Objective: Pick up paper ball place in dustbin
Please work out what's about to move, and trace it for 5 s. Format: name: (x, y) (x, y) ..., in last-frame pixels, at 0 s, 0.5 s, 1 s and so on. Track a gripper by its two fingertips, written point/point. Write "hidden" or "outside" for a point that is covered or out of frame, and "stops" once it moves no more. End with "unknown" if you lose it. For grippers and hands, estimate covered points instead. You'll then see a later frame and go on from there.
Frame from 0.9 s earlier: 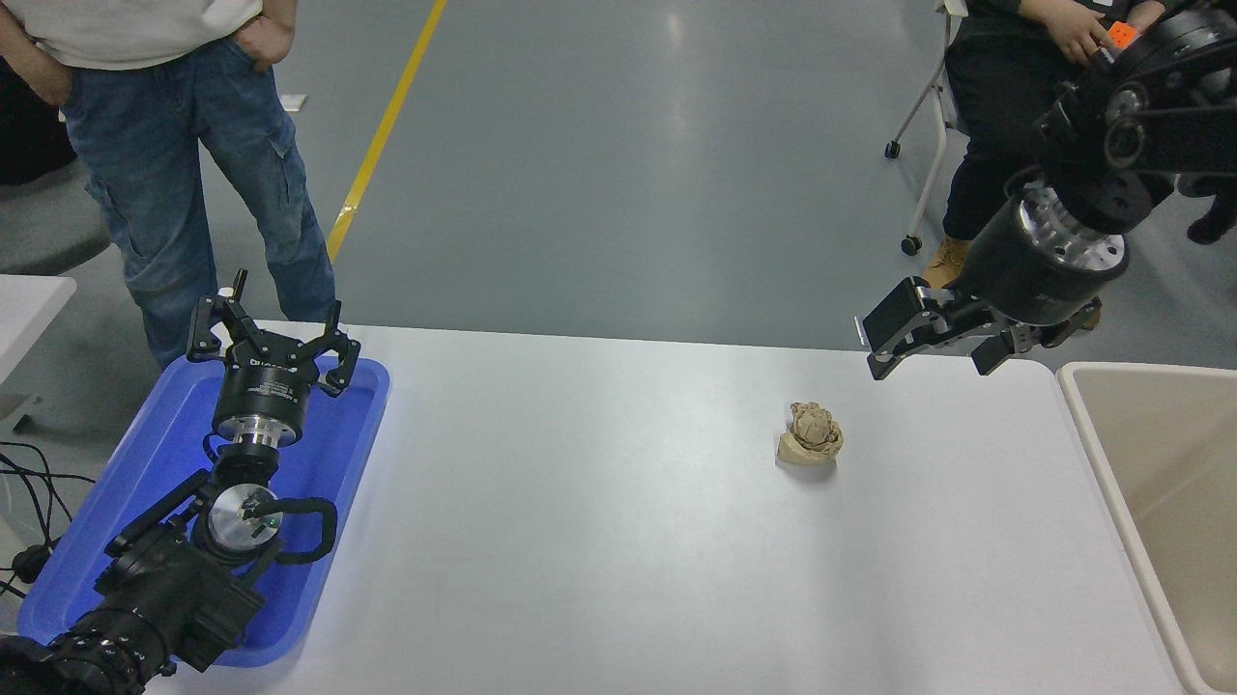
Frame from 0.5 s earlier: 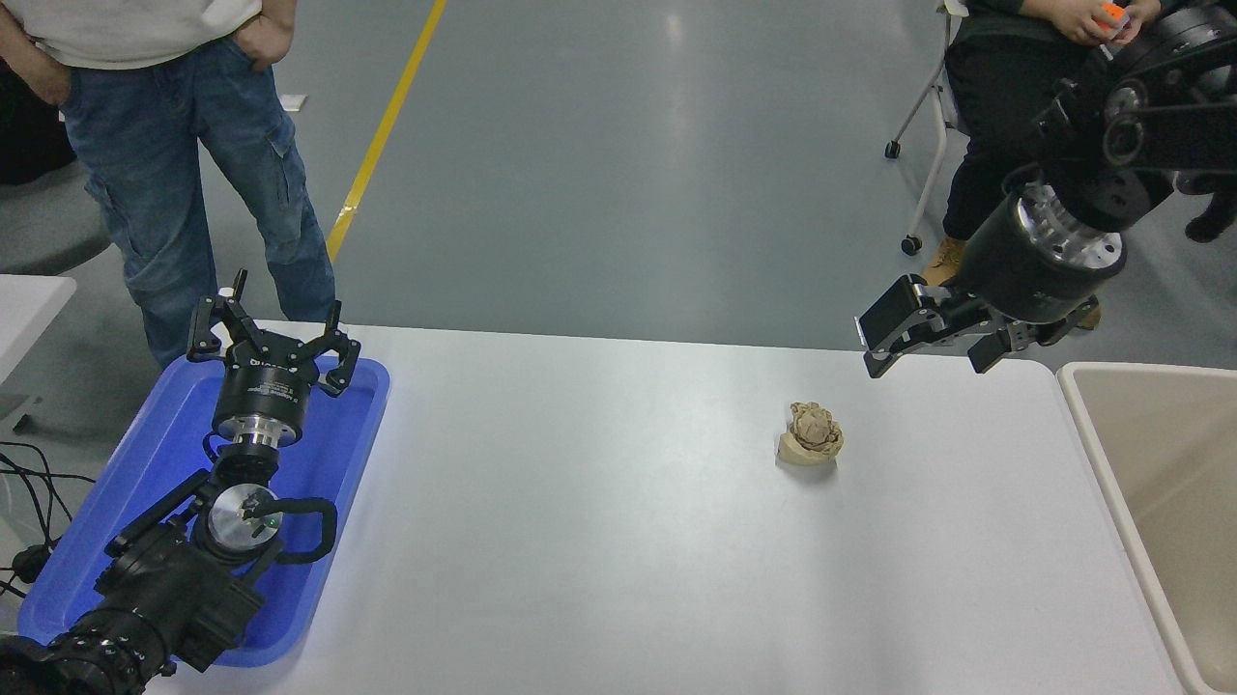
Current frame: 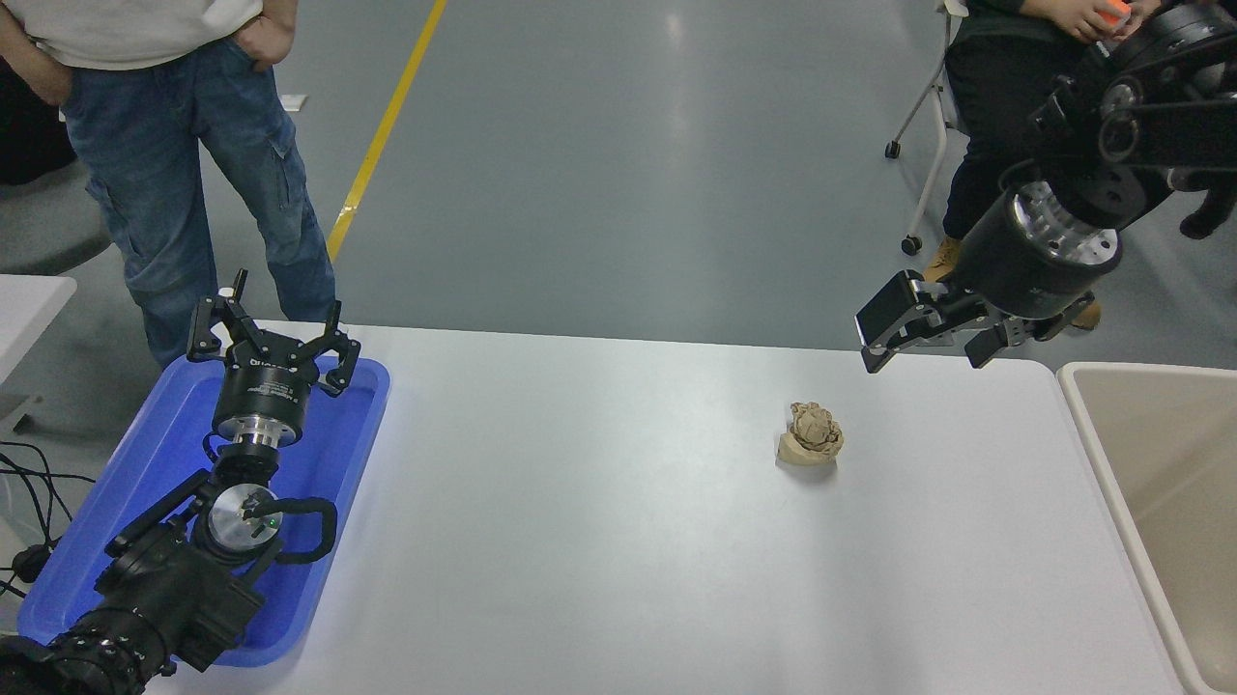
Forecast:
crumpled brown paper ball: (812, 434) (812, 434) (812, 434) (812, 434) (812, 434) (812, 434) (812, 434) (811, 434) (792, 432) (780, 429) (812, 397)
robot's right gripper: (874, 358)/(970, 355) (873, 343)/(968, 341) (870, 320)/(963, 321) (853, 282)/(937, 293) (823, 303)/(893, 320) (821, 361)/(886, 383) (813, 391)/(875, 414) (798, 414)/(859, 437) (801, 421)/(815, 426) (794, 433)/(794, 433) (838, 394)/(838, 394)

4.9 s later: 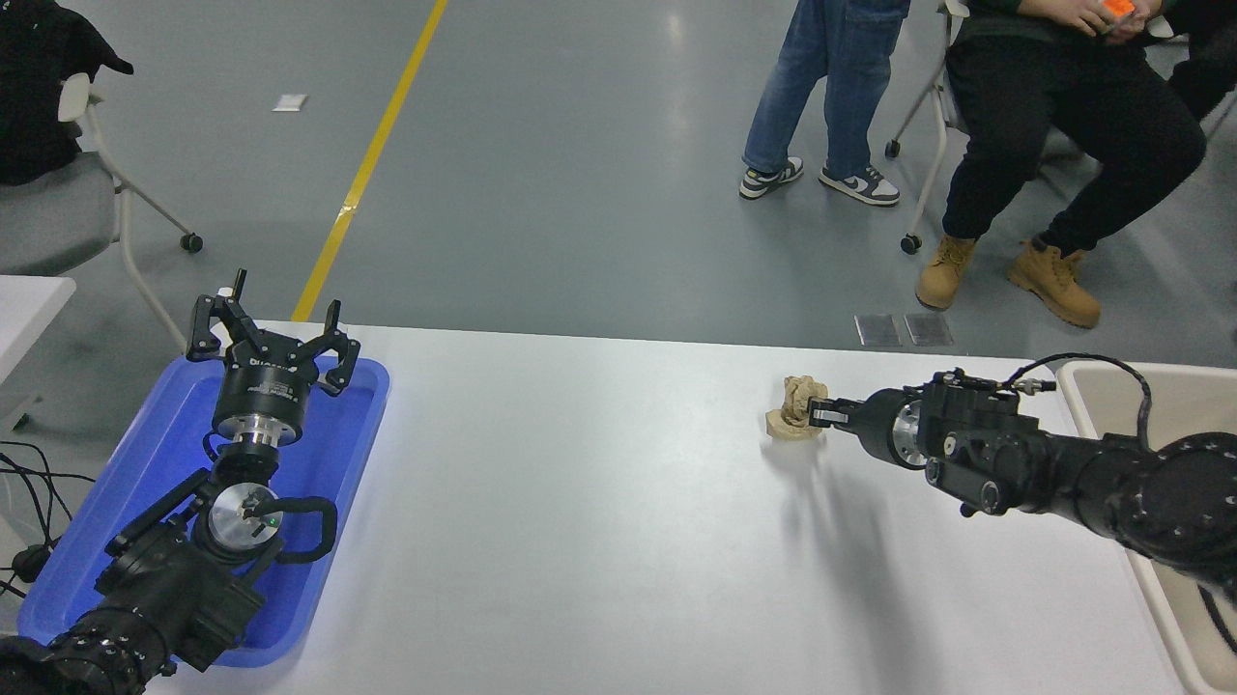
crumpled brown paper ball: (798, 409) (867, 348) (928, 262) (981, 189) (1059, 191) (1195, 235) hidden hidden hidden (1218, 531) hidden
robot's right gripper: (821, 403)/(821, 403) (890, 339)/(890, 339) (973, 238)/(973, 238) (1015, 169)/(1015, 169) (1088, 172)/(1088, 172) outside outside outside outside outside (1218, 413)/outside

